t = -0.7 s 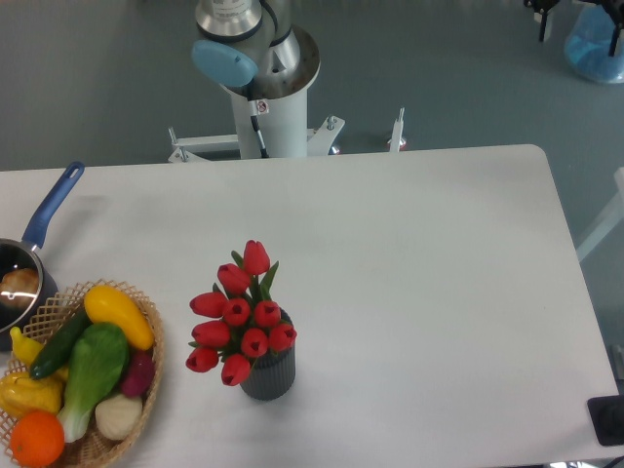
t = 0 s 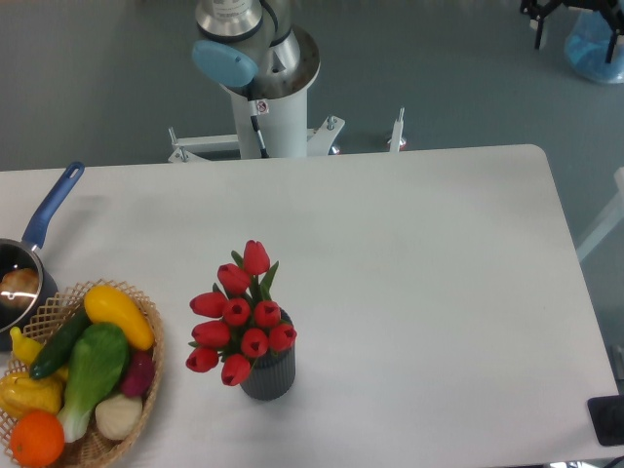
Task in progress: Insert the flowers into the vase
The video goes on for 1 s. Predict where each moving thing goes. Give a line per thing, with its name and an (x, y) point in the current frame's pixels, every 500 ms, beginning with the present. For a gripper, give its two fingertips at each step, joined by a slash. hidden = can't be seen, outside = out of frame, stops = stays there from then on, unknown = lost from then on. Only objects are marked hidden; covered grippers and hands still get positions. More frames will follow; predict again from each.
gripper: (612, 55)/(544, 45) (608, 65)/(535, 59) (605, 74)/(531, 72)

